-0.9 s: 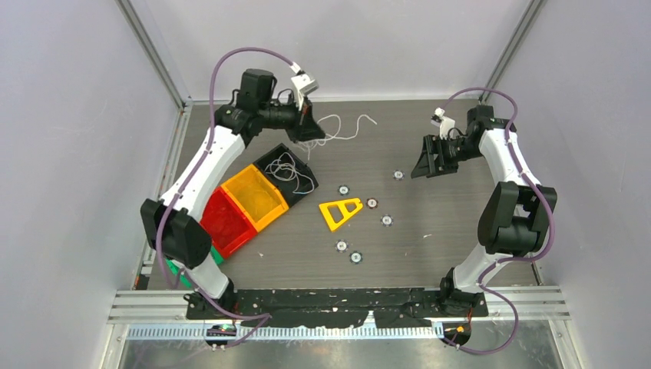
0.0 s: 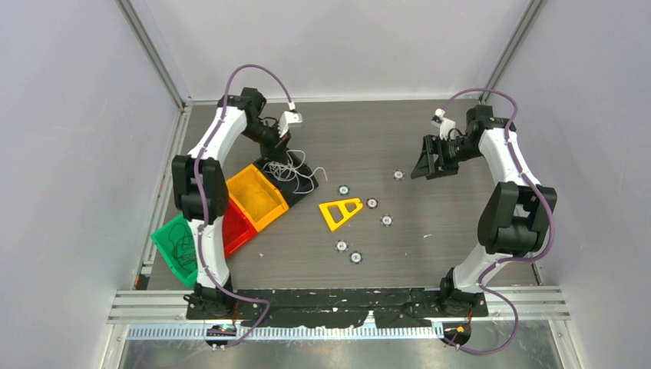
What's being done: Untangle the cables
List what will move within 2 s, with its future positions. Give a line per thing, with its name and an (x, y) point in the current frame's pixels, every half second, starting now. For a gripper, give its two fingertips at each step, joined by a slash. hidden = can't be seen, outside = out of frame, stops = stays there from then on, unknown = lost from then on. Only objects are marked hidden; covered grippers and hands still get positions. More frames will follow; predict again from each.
robot's left gripper: (288, 162)/(288, 162) (269, 164)/(269, 165) (285, 169)/(285, 169) (276, 140)/(287, 165) (229, 130)/(258, 146)

